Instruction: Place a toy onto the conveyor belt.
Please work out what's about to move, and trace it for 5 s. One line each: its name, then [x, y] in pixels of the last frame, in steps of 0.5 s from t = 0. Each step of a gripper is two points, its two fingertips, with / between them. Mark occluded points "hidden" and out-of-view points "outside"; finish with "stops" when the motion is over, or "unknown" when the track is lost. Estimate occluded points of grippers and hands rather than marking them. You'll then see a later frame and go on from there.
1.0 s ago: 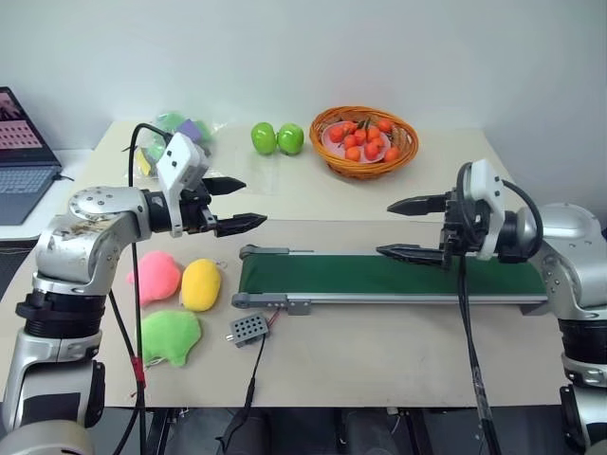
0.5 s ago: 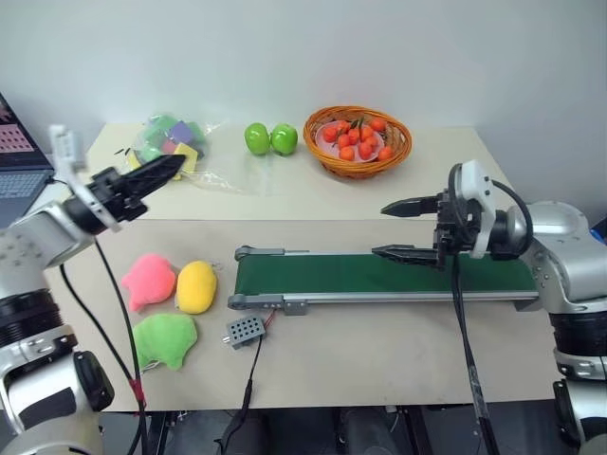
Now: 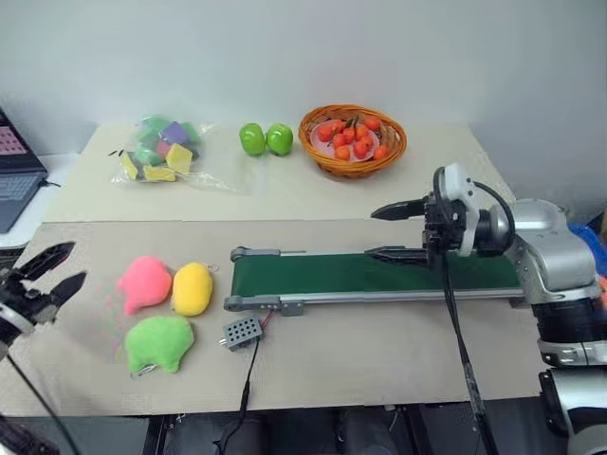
pink plush toy: [152, 279] [152, 279] [152, 278] [152, 276] [117, 234] [240, 182] [283, 196] [277, 231] [282, 252] [299, 262] [329, 268]
left gripper: [75, 243]/[86, 272] [91, 278]/[102, 308] [116, 276]/[121, 299] [141, 275]/[140, 289] [120, 233]/[118, 242] [243, 191]/[239, 197] [268, 191]/[271, 207] [270, 225]/[269, 237] [277, 242]/[275, 255] [280, 235]/[276, 264] [272, 211]/[274, 253]

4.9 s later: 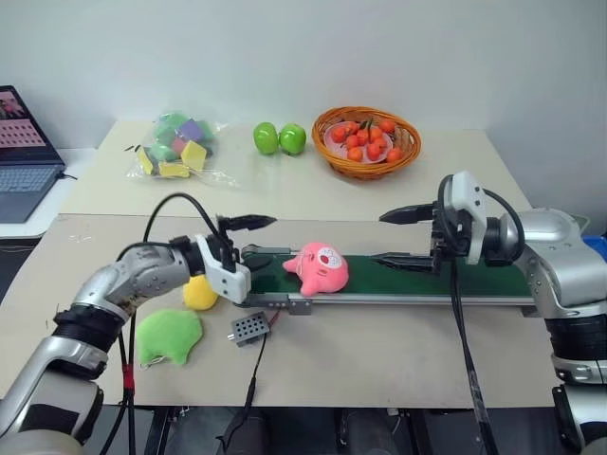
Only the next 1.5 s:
pink plush toy: [319, 268] [373, 269] [432, 270] [477, 271]
left gripper: [277, 219]/[273, 261] [259, 186]/[280, 225] [266, 179]/[287, 211] [266, 176]/[287, 206]
right gripper: [378, 219]/[371, 257] [381, 217]/[371, 254] [391, 211]/[377, 249] [393, 211]/[377, 249]

